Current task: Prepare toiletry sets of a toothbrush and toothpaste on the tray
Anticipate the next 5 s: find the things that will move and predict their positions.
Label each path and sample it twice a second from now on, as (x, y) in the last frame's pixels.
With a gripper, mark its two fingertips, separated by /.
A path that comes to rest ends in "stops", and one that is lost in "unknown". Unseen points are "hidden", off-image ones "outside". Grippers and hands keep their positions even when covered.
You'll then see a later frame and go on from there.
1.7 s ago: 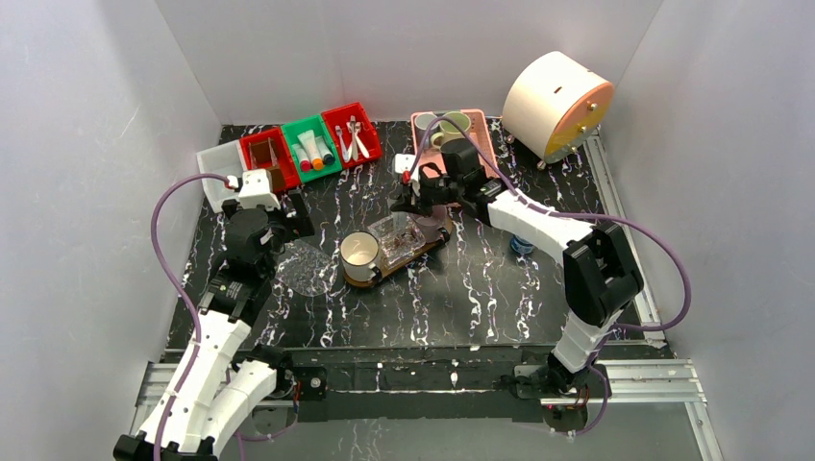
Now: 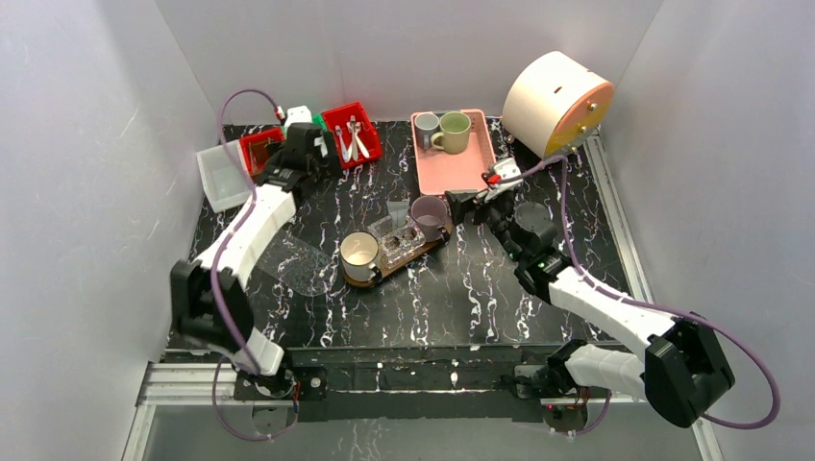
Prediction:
white toothpaste tube with orange cap: hidden hidden (309, 148) (309, 148) (310, 147) (311, 146) (315, 140) (324, 133) (339, 140) (345, 154) (352, 169)
robot's left gripper: (293, 174)/(329, 166) (307, 161)/(329, 156) (303, 154)/(316, 150) (306, 154)/(318, 150) (309, 154)/(315, 151) (310, 151)/(315, 148) (315, 146)/(320, 144) (314, 142)/(320, 142) (328, 162)/(334, 164) (333, 176)/(339, 179) (341, 190)/(347, 194)
robot's right gripper: (446, 190)/(481, 174) (463, 181)/(501, 170) (466, 180)/(504, 170) (465, 181)/(504, 171) (465, 182)/(503, 171) (462, 183)/(501, 172) (450, 179)/(487, 168) (433, 172)/(467, 162) (406, 161)/(434, 152) (383, 156)/(405, 149) (356, 160)/(373, 153)

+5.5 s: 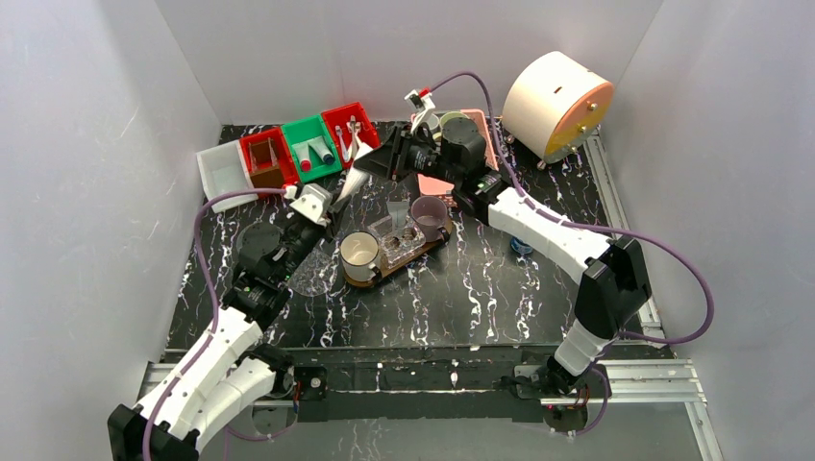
white toothpaste tube with orange cap: (353, 178) (350, 186) (362, 187) (375, 195) (382, 204) (385, 210) (386, 212) (386, 214) (386, 222) stops
robot's left gripper: (344, 190)/(350, 194) (328, 180)/(359, 200) (312, 176)/(354, 198) (280, 175)/(328, 185) (272, 175)/(320, 181) (264, 177)/(313, 179) stops
robot's right gripper: (353, 162)/(357, 161) (354, 161)/(356, 160) (365, 166)/(367, 164) (371, 183)/(372, 180) (375, 192)/(376, 189) (374, 195)/(376, 193) (373, 197)/(374, 194) (372, 199)/(373, 197) (374, 212)/(375, 210) stops

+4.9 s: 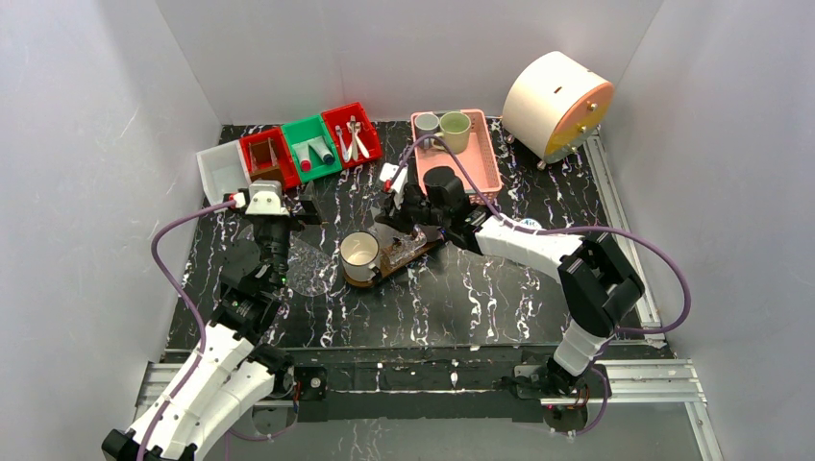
robot's left gripper: (263, 178)/(311, 179) (262, 178)/(311, 179) (263, 177)/(311, 179) (263, 177)/(312, 179) (275, 179)/(321, 180) (304, 158)/(346, 154) (332, 148)/(362, 147) (341, 140)/(355, 140) (348, 143)/(358, 143) stops
robot's right gripper: (374, 218)/(375, 215) (373, 217)/(374, 215) (372, 218)/(376, 208) (370, 215)/(382, 189) (391, 202)/(416, 172) (432, 202)/(466, 182) (444, 193)/(481, 177) stops

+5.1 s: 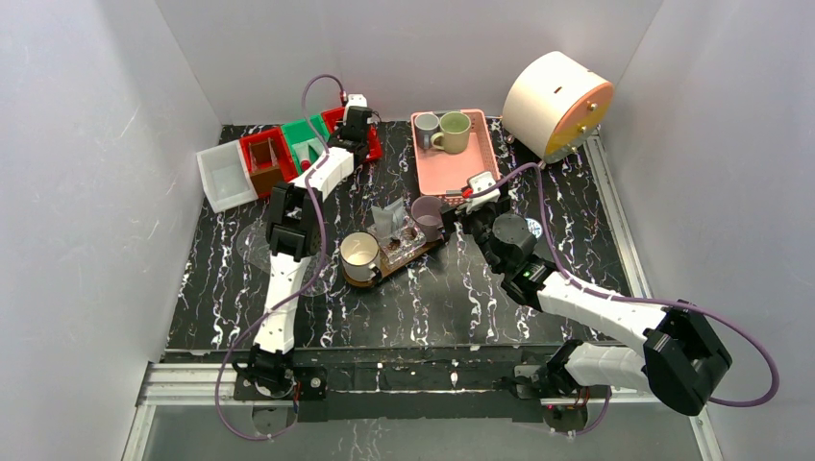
grey toothbrush with capped head: hidden hidden hidden hidden (349, 109) (354, 125) (360, 158) (372, 186) (377, 196) (377, 197) (386, 195)
robot's left gripper: (347, 146)/(353, 146) (349, 146)/(353, 145) (346, 137)/(350, 137) (341, 125)/(346, 124) (347, 125)/(352, 126) (339, 146)/(344, 149) (345, 180)/(349, 184) (357, 203)/(361, 207) (362, 208)/(366, 213) (360, 206)/(364, 211) (355, 201)/(368, 217)
robot's right gripper: (443, 198)/(479, 182) (443, 198)/(479, 182) (442, 199)/(479, 183) (442, 198)/(479, 181) (447, 190)/(485, 175) (443, 183)/(480, 171) (425, 185)/(458, 176) (409, 173)/(437, 169) (396, 173)/(414, 172) (400, 171)/(406, 171) (409, 173)/(412, 173)

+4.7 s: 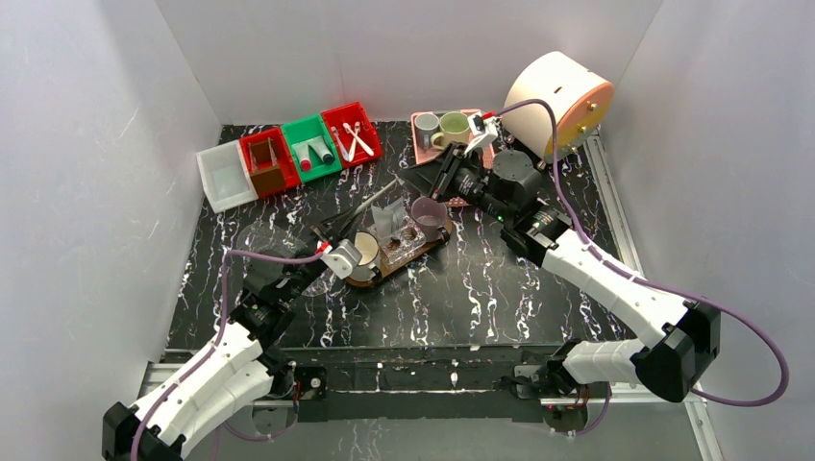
grey toothbrush with capped head: (377, 196) (392, 194) (410, 195) (429, 205) (435, 214) (431, 221) (425, 225) (419, 229) (415, 233) stops
robot's left gripper: (360, 206)/(364, 211) (351, 198)/(370, 220) (325, 184)/(364, 214) (299, 182)/(345, 195) (283, 183)/(331, 187) stops
robot's right gripper: (401, 170)/(404, 170) (414, 172)/(417, 171) (452, 172)/(456, 170) (460, 192)/(465, 191) (458, 203)/(463, 202) (456, 205)/(461, 204) (451, 207)/(456, 206) (443, 212)/(448, 210) (436, 218)/(441, 216) (430, 220)/(434, 218) (427, 223)/(442, 214)

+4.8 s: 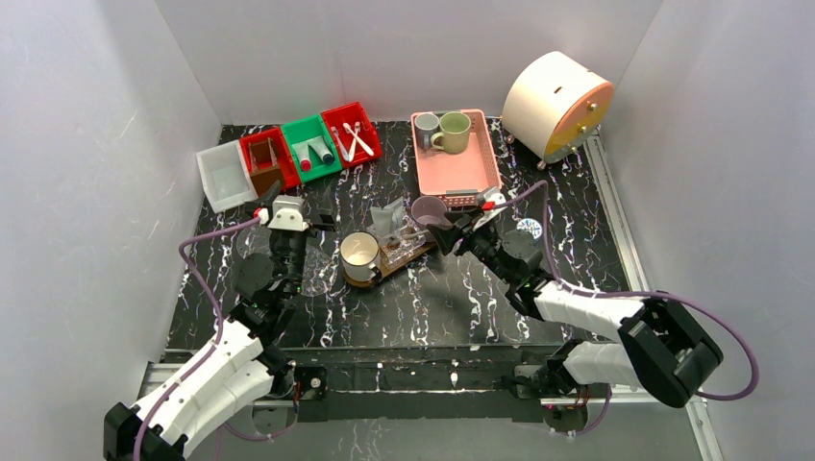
robot's left gripper: (281, 180)/(329, 185) (283, 180)/(330, 183) (294, 147)/(337, 141) (320, 148)/(353, 135) (340, 146)/(356, 135) (352, 141)/(360, 136) (358, 144)/(365, 139) stops
robot's right gripper: (428, 223)/(445, 211) (442, 211)/(475, 195) (467, 205)/(504, 193) (471, 207)/(508, 195) (470, 208)/(508, 196) (470, 211)/(507, 198) stops

